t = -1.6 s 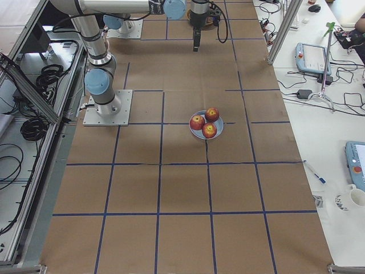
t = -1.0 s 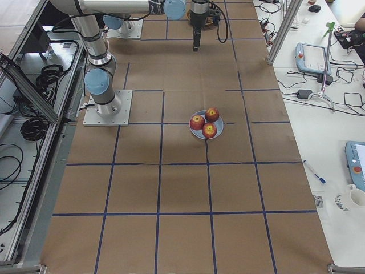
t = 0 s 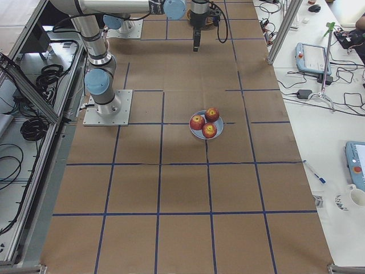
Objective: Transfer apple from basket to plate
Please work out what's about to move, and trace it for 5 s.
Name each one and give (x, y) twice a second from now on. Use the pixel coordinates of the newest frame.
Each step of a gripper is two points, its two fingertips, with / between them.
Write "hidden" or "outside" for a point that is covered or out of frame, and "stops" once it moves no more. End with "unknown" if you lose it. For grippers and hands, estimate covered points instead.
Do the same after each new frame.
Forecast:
robot's left gripper: outside/(205, 3) outside/(205, 4) (199, 1)/(203, 8) (201, 6)/(205, 12) (204, 10)/(207, 17) (202, 17)/(204, 24) (201, 19)/(203, 25) (205, 15)/(206, 19) (208, 17)/(209, 21) (205, 38)/(206, 43) (202, 56)/(202, 61)

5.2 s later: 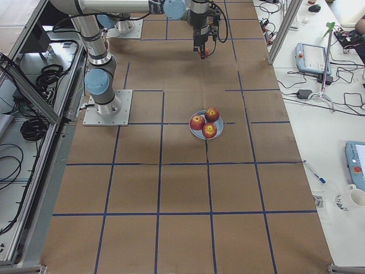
robot's left gripper: (201, 58)/(201, 63) (201, 58)/(201, 63) (202, 56)/(202, 63) (206, 31)/(208, 39) (204, 3)/(205, 10) outside/(200, 4) stops
robot's right gripper: (195, 40)/(195, 51) (195, 40)/(195, 51) (195, 40)/(195, 51) (195, 40)/(195, 51) (195, 40)/(195, 51) (198, 40)/(198, 51) (205, 35)/(205, 46) (209, 31)/(208, 40) (209, 38)/(208, 47) (208, 47)/(207, 56) (205, 51)/(205, 60)

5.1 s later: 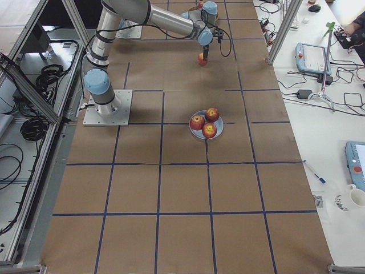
red-yellow apple: (203, 59) (204, 57) (205, 55) (208, 55) (210, 65) (211, 86) (211, 106) (210, 111) (210, 115) stops
robot's right gripper: (205, 52)/(204, 61) (203, 57)/(202, 65) (204, 58)/(203, 63) (208, 51)/(207, 56) (210, 66)/(210, 73) (209, 92)/(210, 99) (210, 106)/(211, 114) (210, 111)/(211, 119) (209, 112)/(210, 121) (210, 102)/(212, 116) (205, 74)/(206, 87)

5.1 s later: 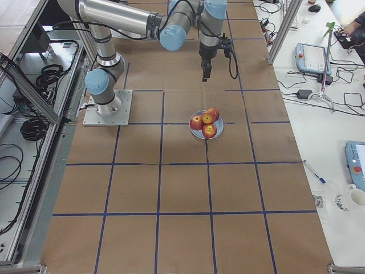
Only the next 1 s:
robot's right gripper: (204, 69)/(205, 82) (194, 43)/(194, 55) (188, 41)/(190, 52)

